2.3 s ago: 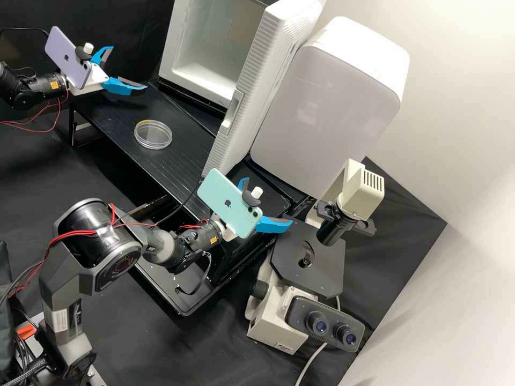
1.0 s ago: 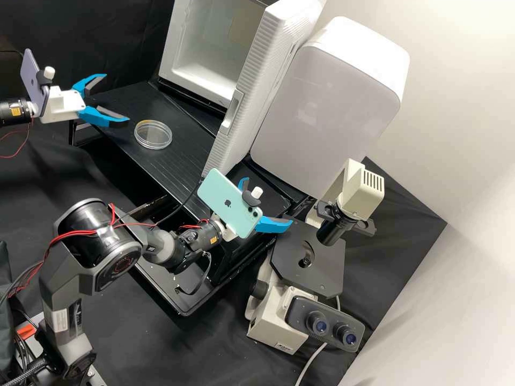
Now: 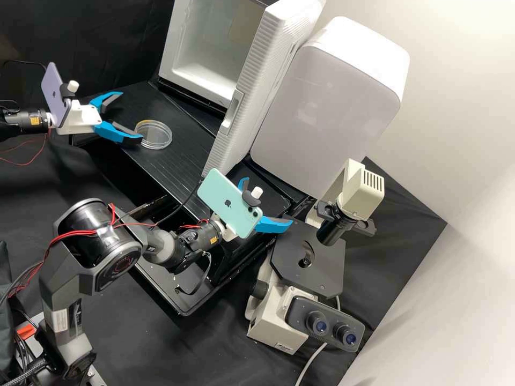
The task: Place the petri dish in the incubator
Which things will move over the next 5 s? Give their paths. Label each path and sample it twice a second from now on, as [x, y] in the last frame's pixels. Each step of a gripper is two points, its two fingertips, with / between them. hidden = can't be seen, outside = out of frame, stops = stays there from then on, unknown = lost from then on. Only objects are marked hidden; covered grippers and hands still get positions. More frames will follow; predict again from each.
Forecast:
left gripper: [123, 93]/[143, 138] [130, 101]/[149, 142] [138, 109]/[154, 147] [142, 110]/[161, 145] [146, 113]/[162, 155] [149, 113]/[165, 155] [150, 112]/[166, 155] [151, 112]/[168, 154] [152, 111]/[169, 154] [150, 108]/[168, 151] [147, 105]/[168, 148]

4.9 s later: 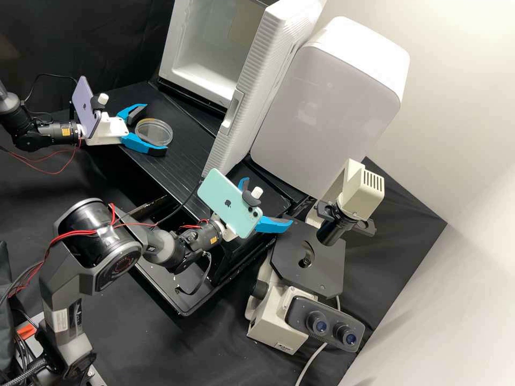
clear petri dish: [154, 133] [154, 133] [154, 132] [154, 129] [154, 129] [154, 127] [152, 117] [155, 100] [163, 87] [172, 74] [186, 77]
left gripper: [147, 105]/[167, 148] [147, 105]/[168, 148] [147, 106]/[168, 145] [152, 110]/[170, 142] [153, 110]/[170, 141] [153, 108]/[169, 138] [151, 98]/[168, 128] [154, 80]/[170, 112] [161, 68]/[180, 99] [169, 55]/[189, 86] [181, 60]/[203, 89]

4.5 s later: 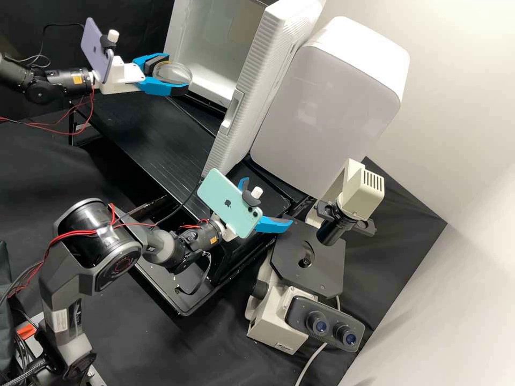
clear petri dish: [172, 74] [186, 77] [199, 81] [212, 84] [215, 83] [218, 81] [221, 81] stops
left gripper: [169, 55]/[189, 86] [181, 60]/[203, 89] [194, 64]/[217, 92] [206, 68]/[231, 95] [208, 67]/[232, 93] [211, 65]/[235, 91] [216, 65]/[238, 91] [219, 66]/[241, 92] [215, 64]/[240, 91] [209, 60]/[239, 92] [202, 61]/[234, 98]

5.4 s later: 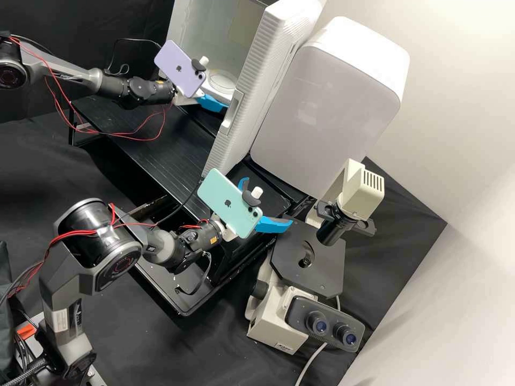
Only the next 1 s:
left gripper: [197, 65]/[229, 106] [188, 71]/[220, 113] [171, 66]/[201, 113]

